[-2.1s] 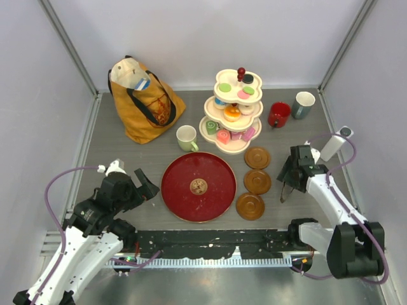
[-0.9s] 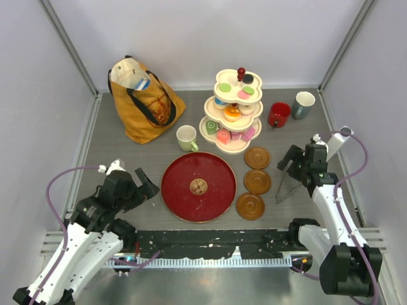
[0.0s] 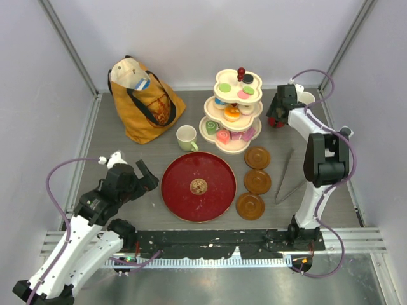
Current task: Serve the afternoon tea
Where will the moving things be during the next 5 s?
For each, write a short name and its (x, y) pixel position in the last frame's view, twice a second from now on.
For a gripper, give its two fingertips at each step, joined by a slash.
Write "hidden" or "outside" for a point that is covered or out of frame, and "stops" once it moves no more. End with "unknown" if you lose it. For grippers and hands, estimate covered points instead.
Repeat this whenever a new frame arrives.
red mug: (279, 114) (280, 114) (278, 126) (268, 139) (259, 149) stops
grey-blue mug: (303, 105) (303, 105) (303, 105) (303, 105) (303, 105) (303, 105) (303, 105) hidden (303, 105) (302, 105) (294, 97)
robot's left gripper: (137, 189)/(157, 179) (135, 190)/(155, 179) (132, 191)/(152, 180) (136, 197)/(154, 185) (136, 202)/(153, 189) (136, 203)/(153, 190) (140, 197)/(158, 186) (146, 179)/(166, 169) (140, 166)/(158, 154) (141, 164)/(160, 153) (139, 173)/(157, 160)
robot's right gripper: (272, 115)/(285, 120) (278, 120)/(281, 121) (280, 135)/(283, 136) (268, 155)/(271, 155) (260, 159)/(263, 159) (251, 157)/(271, 159) (261, 138)/(283, 144) (288, 114)/(308, 123) (290, 104)/(306, 111) (297, 113)/(300, 114) (299, 107)/(302, 108)

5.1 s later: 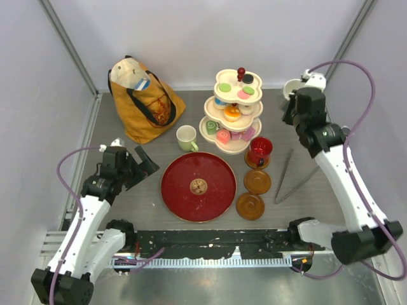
grey-blue mug: (292, 95) (247, 158) (255, 171) (258, 173) (258, 173) (258, 173) (258, 173) (258, 173) (258, 173) (258, 173) hidden
robot's left gripper: (139, 179)/(157, 166) (142, 192)/(159, 179) (143, 195)/(160, 182) (147, 193)/(163, 179) (153, 173)/(169, 161) (162, 137)/(181, 129) (173, 135)/(193, 131) (171, 137)/(192, 133) (172, 132)/(193, 126) (176, 137)/(196, 132) (177, 137)/(195, 133)
robot's right gripper: (287, 109)/(291, 110) (249, 176)/(252, 175) (256, 183)/(259, 182) (255, 184)/(262, 184) (250, 182)/(269, 182) (250, 180)/(270, 177) (249, 179)/(269, 175) (247, 178)/(267, 174) (247, 178)/(267, 174) (247, 179)/(266, 174) (244, 178)/(263, 172)

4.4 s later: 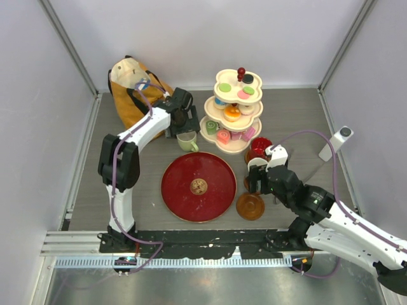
light green mug: (187, 139) (186, 139) (184, 140) (185, 148) (187, 159) (189, 165) (223, 178) (240, 192) (249, 195) (250, 197) (250, 200)
robot's left gripper: (176, 136)/(196, 131) (178, 137)/(195, 133) (175, 136)/(194, 130) (178, 148)/(197, 141) (180, 160)/(199, 152) (180, 164)/(202, 157) (165, 163)/(187, 154) (154, 181)/(176, 172) (151, 185)/(173, 175) stops
robot's right gripper: (247, 179)/(267, 174) (246, 178)/(266, 173) (221, 177)/(237, 166) (191, 162)/(203, 151) (190, 172)/(199, 165) (196, 174)/(199, 172) (227, 189)/(230, 187) (244, 202)/(247, 201) (253, 206)/(256, 205) (253, 208)/(257, 206) (246, 213)/(259, 209)

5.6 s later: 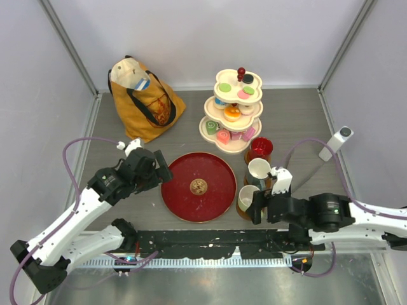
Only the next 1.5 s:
robot's left gripper: (149, 183)/(171, 174) (153, 180)/(174, 171) (137, 183)/(155, 169) (130, 184)/(148, 169)
robot's right gripper: (247, 212)/(267, 206) (235, 152)/(261, 150) (288, 123)/(309, 135) (307, 134)/(328, 150)

